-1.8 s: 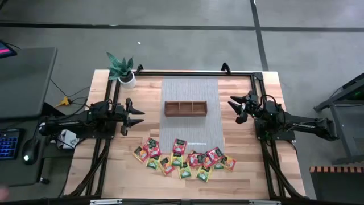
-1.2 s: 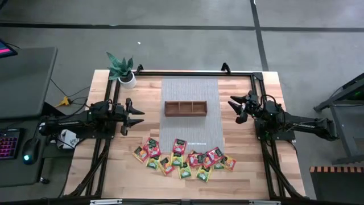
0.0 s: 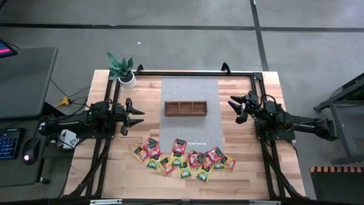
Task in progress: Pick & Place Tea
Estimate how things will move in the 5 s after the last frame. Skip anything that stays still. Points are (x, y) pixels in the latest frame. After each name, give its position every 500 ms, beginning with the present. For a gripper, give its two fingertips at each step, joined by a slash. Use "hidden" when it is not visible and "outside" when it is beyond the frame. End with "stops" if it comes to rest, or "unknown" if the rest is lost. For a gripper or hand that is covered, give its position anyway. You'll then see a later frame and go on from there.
robot's left gripper: (145, 115)/(144, 121) (145, 115)/(144, 121) (143, 110)/(143, 115) (139, 103)/(138, 108) (137, 107)/(137, 112) (140, 125)/(140, 128) (146, 133)/(150, 135) (142, 144)/(149, 147) (147, 147)/(155, 148) stops

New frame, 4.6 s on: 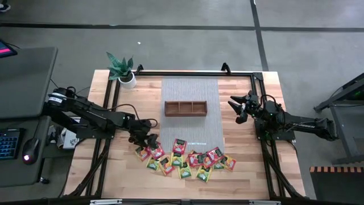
red tea packet: (156, 151) (157, 151) (157, 152) (158, 152) (159, 153) (159, 153) (160, 153) (162, 150) (163, 145) (169, 136) (166, 122)
robot's left gripper: (147, 147)/(156, 148) (148, 147)/(156, 148) (151, 147)/(159, 148) (151, 149)/(159, 150) (152, 149)/(156, 150) (153, 150)/(154, 150) (154, 150)/(154, 150) (156, 148)/(156, 148) (158, 143)/(158, 143) (163, 133)/(163, 133) (162, 117)/(162, 117)

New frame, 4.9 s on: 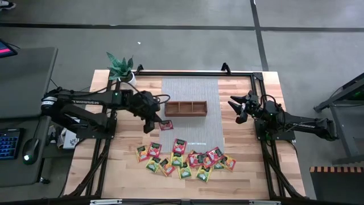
red tea packet: (166, 125) (167, 110) (172, 109) (175, 108) (176, 107) (175, 107) (175, 107) (175, 107) stops
robot's left gripper: (161, 120)/(161, 120) (166, 105)/(166, 105) (170, 99)/(170, 99) (171, 99)/(171, 99) (178, 110)/(179, 111) (174, 103)/(179, 112) (173, 106)/(178, 113) (174, 106)/(179, 114) (175, 108)/(178, 112) stops

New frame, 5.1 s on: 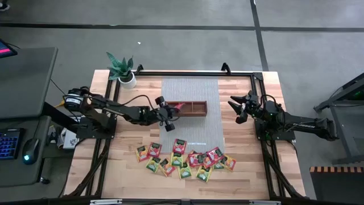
red tea packet: (179, 107) (171, 107) stops
robot's left gripper: (176, 110)/(176, 110) (172, 108)/(172, 108) (169, 102)/(169, 102) (167, 100)/(167, 100) (165, 99)/(166, 100) (161, 119)/(161, 123) (151, 133)/(151, 142) (148, 139)/(153, 146) (149, 142)/(157, 146) (151, 143)/(159, 147) (150, 144)/(158, 149)

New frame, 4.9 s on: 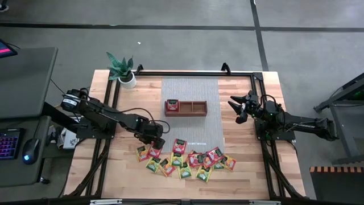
red tea packet: (155, 150) (155, 150) (155, 150) (155, 150) (155, 150) (155, 150) (155, 149) (155, 149) (155, 140) (160, 130) (167, 117)
robot's left gripper: (151, 144)/(158, 149) (151, 142)/(159, 146) (150, 140)/(158, 145) (149, 141)/(157, 146) (149, 142)/(156, 146) (149, 142)/(154, 145) (151, 142)/(152, 142) (151, 139)/(151, 139) (153, 134)/(153, 134) (158, 125)/(158, 125) (166, 110)/(166, 110)

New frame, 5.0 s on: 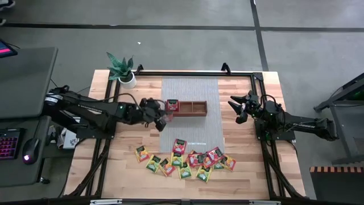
red tea packet: (167, 117) (169, 113) (171, 109) stops
robot's left gripper: (166, 110)/(166, 110) (173, 101)/(173, 101) (173, 101)/(173, 101) (168, 100)/(168, 100) (171, 102)/(171, 102) (170, 100)/(170, 100) (167, 95)/(170, 98) (168, 102)/(173, 106) (166, 130)/(170, 131) (170, 144)/(174, 146) (173, 146)/(179, 147)

